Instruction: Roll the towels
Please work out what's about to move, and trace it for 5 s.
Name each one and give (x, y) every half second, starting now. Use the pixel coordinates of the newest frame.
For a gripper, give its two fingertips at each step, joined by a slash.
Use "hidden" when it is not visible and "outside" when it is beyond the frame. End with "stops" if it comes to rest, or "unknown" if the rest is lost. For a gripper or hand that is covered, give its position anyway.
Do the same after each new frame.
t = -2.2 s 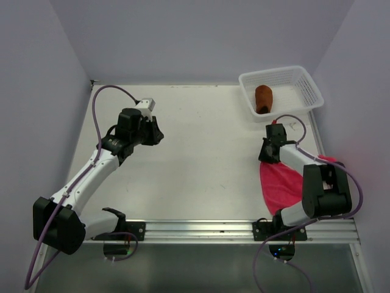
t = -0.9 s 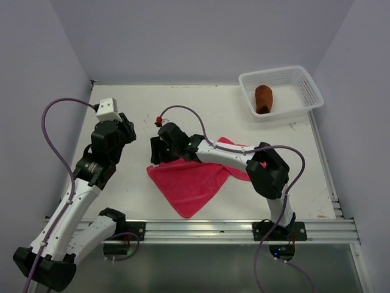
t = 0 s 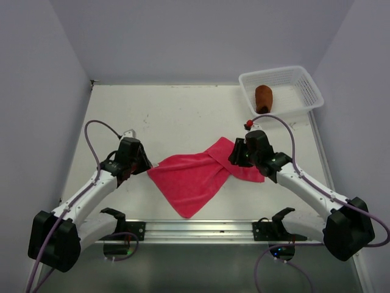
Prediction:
red towel: (202, 175) (202, 175) (202, 175) (202, 175) (200, 172) (193, 167) (180, 164) (175, 165) (181, 167) stops
robot's left gripper: (145, 166)/(150, 164) (146, 170)/(151, 168) (144, 170)/(149, 168) (148, 166)/(149, 165) (147, 164)/(147, 164) (143, 142)/(143, 142) (133, 134)/(133, 134) (120, 134)/(120, 134) (131, 139)/(131, 139) stops
robot's right gripper: (229, 158)/(236, 159) (234, 160)/(241, 160) (236, 159)/(243, 160) (237, 159)/(244, 160) (237, 160)/(245, 161) (236, 170)/(242, 171) (231, 173)/(231, 173) (250, 164)/(250, 164) (252, 169)/(262, 175) (218, 164)/(225, 163) (201, 166)/(208, 164)

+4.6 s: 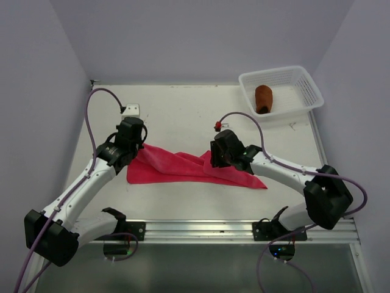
red towel: (182, 168) (182, 168) (182, 168) (186, 167) (192, 163) (190, 154) (191, 152) (190, 155) (191, 166) stops
robot's left gripper: (133, 138)/(133, 138) (133, 138)/(133, 138) (134, 138)/(134, 138) (132, 138)/(132, 138) (126, 136)/(126, 136) (114, 132)/(114, 132) (110, 133)/(110, 133) (102, 131)/(102, 131) (104, 136)/(104, 136) (125, 134)/(125, 134) (130, 129)/(130, 129)
robot's right gripper: (211, 162)/(218, 161) (202, 167)/(209, 165) (205, 168)/(208, 167) (224, 155)/(224, 155) (248, 135)/(248, 135) (263, 127)/(264, 127) (270, 126)/(270, 126) (276, 132)/(276, 132) (275, 142)/(275, 142) (261, 136)/(261, 136) (259, 130)/(259, 130)

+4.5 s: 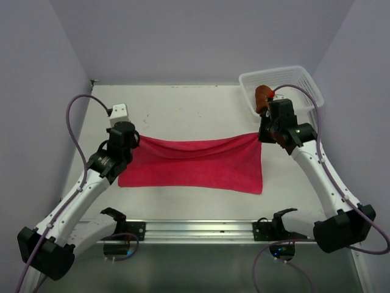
red towel: (194, 165) (194, 165) (194, 166) (194, 167) (193, 168) (191, 171) (189, 172) (186, 172) stops
robot's left gripper: (126, 133)/(126, 133) (130, 129)/(130, 129) (131, 134)/(131, 134) (127, 140)/(127, 140) (122, 145)/(122, 145) (121, 148)/(121, 148) (119, 151)/(119, 151) (118, 151)/(118, 151) (119, 151)/(119, 151) (112, 156)/(122, 152) (110, 151)/(121, 146)
robot's right gripper: (260, 136)/(260, 136) (259, 130)/(259, 130) (257, 136)/(257, 136) (257, 143)/(257, 143) (259, 150)/(259, 150) (262, 161)/(262, 161) (261, 167)/(261, 167) (256, 170)/(259, 171) (254, 171)/(259, 173) (251, 169)/(259, 171) (251, 161)/(259, 163)

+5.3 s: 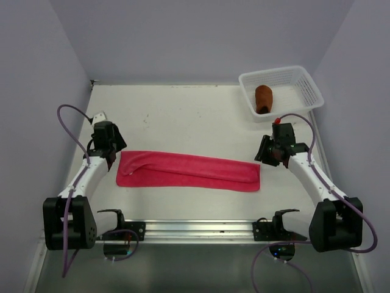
red towel: (185, 172) (185, 172) (185, 172) (185, 172) (185, 172) (185, 172) (185, 172) (185, 172) (186, 170) (186, 164) (189, 153)
robot's left gripper: (111, 146)/(121, 141) (118, 151)/(127, 147) (117, 152)/(125, 148) (120, 154)/(126, 151) (123, 152)/(125, 151) (122, 152)/(125, 151) (122, 152)/(124, 151) (121, 151)/(122, 151) (121, 150)/(121, 150) (118, 140)/(118, 140) (115, 133)/(115, 133)
robot's right gripper: (256, 158)/(262, 161) (256, 160)/(263, 163) (256, 160)/(262, 163) (255, 160)/(262, 163) (256, 161)/(262, 163) (255, 162)/(261, 165) (255, 164)/(260, 166) (257, 163)/(259, 164) (259, 162)/(259, 162) (261, 157)/(261, 158) (265, 149)/(265, 149)

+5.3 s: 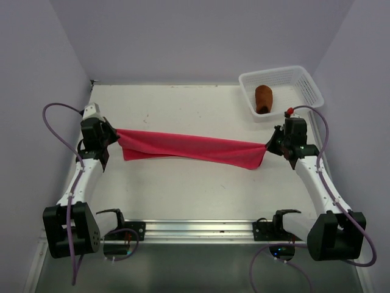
red towel: (190, 147) (191, 146) (191, 149) (189, 155) (188, 161) (188, 162) (188, 164) (187, 162) (185, 159) stops
robot's left gripper: (114, 130)/(114, 130) (112, 127)/(112, 127) (114, 128)/(114, 128) (107, 130)/(107, 130) (105, 143)/(105, 143) (110, 147)/(110, 147) (113, 146)/(113, 146) (114, 142)/(114, 142) (116, 140)/(116, 140) (114, 142)/(116, 140) (110, 142)/(113, 140)
robot's right gripper: (267, 145)/(268, 146) (269, 137)/(270, 137) (269, 141)/(269, 142) (270, 146)/(270, 146) (269, 160)/(269, 160) (264, 160)/(265, 160) (261, 156)/(262, 156) (259, 149)/(260, 149) (256, 144)/(258, 146) (254, 146)/(259, 148) (254, 155)/(260, 157)

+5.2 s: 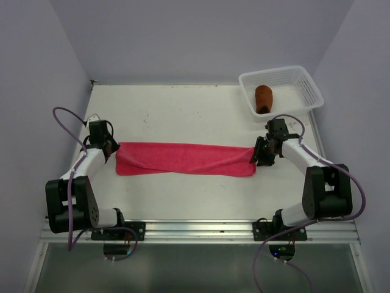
robot's left gripper: (110, 148)/(114, 146) (114, 155)/(117, 153) (116, 156)/(116, 156) (116, 154)/(116, 154) (114, 153)/(114, 153) (115, 158)/(115, 158) (110, 161)/(113, 159) (120, 138)/(120, 138) (139, 144)/(139, 144) (138, 142)/(138, 142) (138, 141)/(138, 141)
robot's right gripper: (251, 162)/(257, 164) (250, 161)/(256, 163) (249, 160)/(256, 163) (249, 160)/(256, 163) (250, 160)/(256, 163) (248, 162)/(254, 164) (249, 163)/(255, 165) (252, 157)/(258, 159) (251, 149)/(256, 150) (254, 150)/(254, 150) (253, 152)/(257, 153)

